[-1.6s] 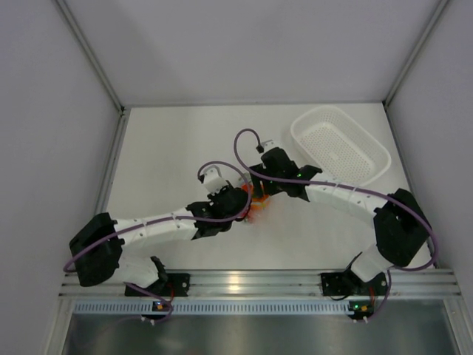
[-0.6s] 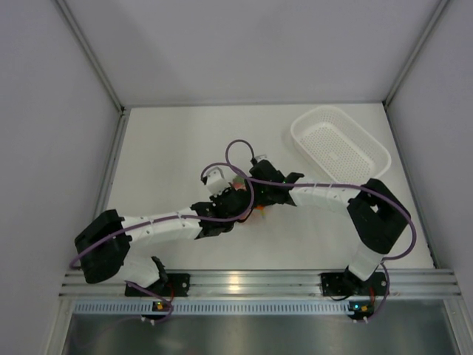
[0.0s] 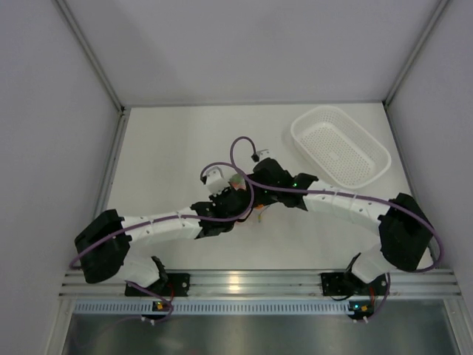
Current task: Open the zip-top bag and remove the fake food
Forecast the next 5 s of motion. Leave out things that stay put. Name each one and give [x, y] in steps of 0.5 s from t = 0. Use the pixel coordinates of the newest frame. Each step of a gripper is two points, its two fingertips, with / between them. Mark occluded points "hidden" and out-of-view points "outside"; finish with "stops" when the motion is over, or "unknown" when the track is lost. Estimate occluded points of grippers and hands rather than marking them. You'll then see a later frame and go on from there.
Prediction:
clear zip-top bag: [246, 199] [246, 198] [245, 197] [241, 195] [241, 195] [241, 196] [242, 198] [240, 203] [236, 206] [236, 204] [236, 201]
orange toy persimmon: [258, 199] [301, 165] [335, 137] [338, 142] [352, 151] [354, 148] [349, 146] stops
toy carrot with green leaves: [239, 197] [238, 198] [237, 198] [235, 197] [235, 197] [236, 198] [238, 199] [236, 202] [231, 205] [232, 204] [233, 200]
red toy chili pepper: [238, 206] [236, 206] [234, 206] [231, 206] [231, 206] [231, 207] [231, 208] [230, 211] [226, 212] [227, 212] [230, 210]
robot's left gripper: [239, 197]/[239, 197] [238, 193]/[238, 193] [235, 189]/[235, 189] [232, 189]/[232, 189] [232, 189]/[232, 189] [232, 189]/[232, 189] [235, 190]/[235, 190] [232, 190]/[232, 190] [227, 194]/[227, 194] [225, 193]/[225, 193] [223, 194]/[223, 194]
robot's right gripper: [249, 200]/[265, 195] [278, 158]/[296, 156] [331, 138]/[348, 142] [326, 139]/[347, 143] [317, 125]/[339, 132] [256, 161]/[263, 162] [235, 181]/[240, 181] [232, 188]/[237, 188] [225, 204]/[234, 203] [224, 203]/[232, 202] [229, 199]/[237, 198]

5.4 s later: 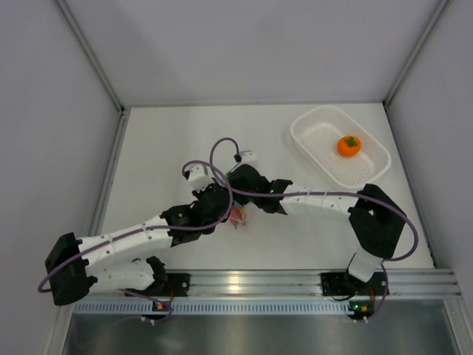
clear zip-top bag: [236, 197] [236, 194] [231, 190] [233, 194] [238, 198] [237, 193] [237, 199] [242, 202] [247, 204] [245, 201] [240, 196]
toy carrot with green leaves: [235, 198] [238, 195] [232, 189] [235, 194] [239, 199] [237, 192] [237, 196] [239, 184] [242, 161] [243, 155] [249, 139]
red toy chili pepper: [232, 208] [233, 205] [225, 199] [227, 203] [235, 209] [232, 203] [235, 207] [242, 208] [253, 208] [252, 202] hidden
robot's left gripper: [226, 189]/[226, 189] [221, 185]/[221, 185] [223, 186]/[223, 186] [218, 183]/[218, 183] [221, 187]/[221, 187] [223, 186]/[223, 186] [216, 185]/[216, 185] [217, 185]/[217, 185] [219, 187]/[219, 187] [220, 188]/[220, 188] [228, 183]/[228, 183]
robot's right gripper: [231, 195]/[239, 194] [231, 190]/[239, 188] [225, 184]/[234, 183] [231, 192]/[240, 191] [234, 194]/[242, 192] [227, 185]/[235, 182] [228, 190]/[235, 186] [230, 184]/[237, 180] [239, 161]/[247, 158] [240, 155]/[247, 154] [239, 138]/[246, 136]

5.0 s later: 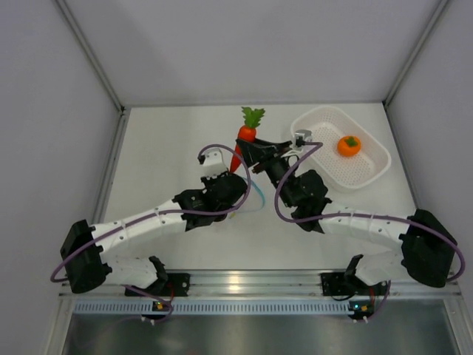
clear zip-top bag: [240, 196] [240, 196] [239, 195] [240, 193] [245, 190] [250, 188] [251, 188] [252, 191] [256, 193] [261, 192] [261, 197]
toy carrot with green leaves: [245, 140] [314, 120] [336, 128] [332, 143] stops
red toy chili pepper: hidden hidden [227, 198] [227, 197] [234, 195] [241, 194] [242, 194] [242, 197] [250, 197] [263, 194] [265, 199]
robot's left gripper: [228, 183]/[228, 183] [225, 182]/[225, 182] [224, 181]/[224, 181] [225, 178]/[225, 178] [229, 173]/[229, 173] [234, 173]/[234, 173] [237, 173]/[237, 173] [245, 179]/[245, 179] [241, 180]/[241, 180] [240, 185]/[240, 185] [237, 193]/[237, 193]
robot's right gripper: [239, 138]/[245, 137] [313, 114]/[322, 117] [331, 120]/[340, 120] [317, 134]/[342, 133] [284, 130]/[295, 135] [256, 160]/[260, 160] [247, 181]/[248, 181] [245, 183]/[246, 183] [260, 188]/[261, 188] [274, 170]/[277, 169] [261, 188]/[266, 187]

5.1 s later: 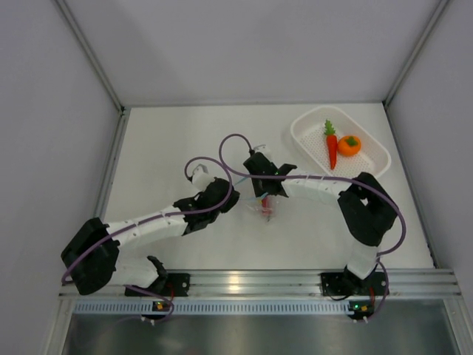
clear zip-top bag: [261, 197] [262, 198] [263, 199] [263, 196] [262, 194] [258, 197] [249, 199] [248, 198] [250, 195] [257, 197] [262, 198]
red toy chili pepper: [265, 200] [266, 201] [267, 204] [266, 203] [263, 199] [256, 201] [248, 206] [244, 202] [243, 196] [251, 196] [257, 196]
robot's left gripper: [237, 193]/[237, 193] [239, 194]/[239, 194] [240, 190]/[240, 190] [241, 183]/[241, 183] [254, 185]/[254, 185] [243, 187]/[243, 187] [226, 183]/[226, 183] [230, 188]/[230, 188] [249, 208]/[249, 208] [239, 204]/[239, 204] [243, 203]/[243, 203]
robot's right gripper: [260, 190]/[266, 189] [260, 197]/[268, 195] [262, 199]/[267, 198] [255, 195]/[260, 194] [252, 186]/[257, 184] [249, 187]/[255, 186] [237, 200]/[241, 197] [236, 197]/[241, 195] [236, 186]/[241, 186] [240, 192]/[245, 192] [255, 189]/[259, 190]

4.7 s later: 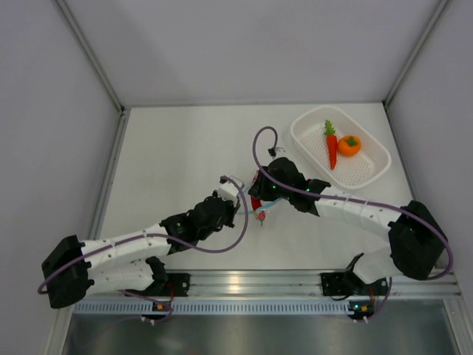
clear zip-top bag: [260, 198] [263, 198] [267, 198] [263, 200] [258, 203] [257, 213] [253, 219] [253, 219] [252, 214] [260, 213] [261, 209]
red toy chili pepper: [256, 197] [259, 195] [261, 195] [256, 199] [251, 207] [251, 214] hidden [248, 220] [248, 213] [254, 214] [251, 209]
robot's left gripper: [238, 205]/[238, 205] [251, 207]/[251, 207] [255, 212]/[255, 212] [244, 203]/[244, 203] [239, 202]/[239, 202] [240, 206]/[240, 206] [239, 207]/[239, 207] [239, 208]/[239, 208] [244, 209]/[244, 209] [253, 209]/[253, 209] [260, 228]/[260, 228]
robot's right gripper: [251, 191]/[256, 192] [254, 185]/[259, 187] [259, 186]/[263, 188] [259, 185]/[263, 188] [249, 199]/[253, 201] [241, 211]/[254, 213] [241, 225]/[252, 226] [243, 226]/[248, 227] [242, 210]/[247, 210] [246, 220]/[251, 220] [239, 212]/[244, 212]

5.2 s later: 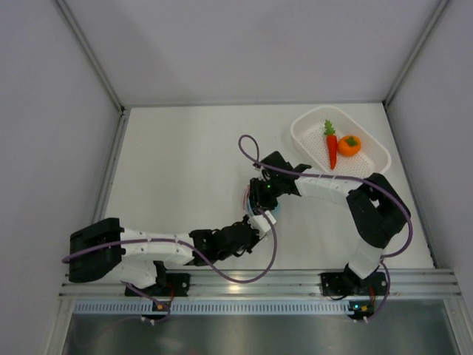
clear zip-top bag: [262, 206] [271, 204] [271, 201] [269, 198] [261, 193] [241, 189] [228, 174] [219, 174] [210, 178] [196, 179] [201, 175]
red toy chili pepper: [250, 206] [261, 201] [260, 197] [258, 193] [250, 198] [246, 212] [255, 212] [303, 149] [332, 142] [317, 143] [311, 143]
robot's left gripper: [262, 231]/[262, 231] [265, 228]/[265, 228] [255, 219]/[255, 219] [246, 215]/[246, 215] [235, 201]/[235, 201] [227, 189]/[227, 189] [212, 172]/[212, 172] [209, 171]/[209, 171] [205, 171]/[205, 171] [203, 174]/[203, 174] [207, 166]/[210, 166]
robot's right gripper: [247, 213]/[252, 214] [259, 205]/[263, 206] [259, 198]/[264, 199] [255, 194]/[258, 197] [247, 201]/[250, 203] [243, 216]/[246, 217] [247, 225]/[249, 225] [303, 150]/[309, 151] [331, 142]/[337, 142] [316, 139]/[339, 138] [308, 144]/[331, 146]

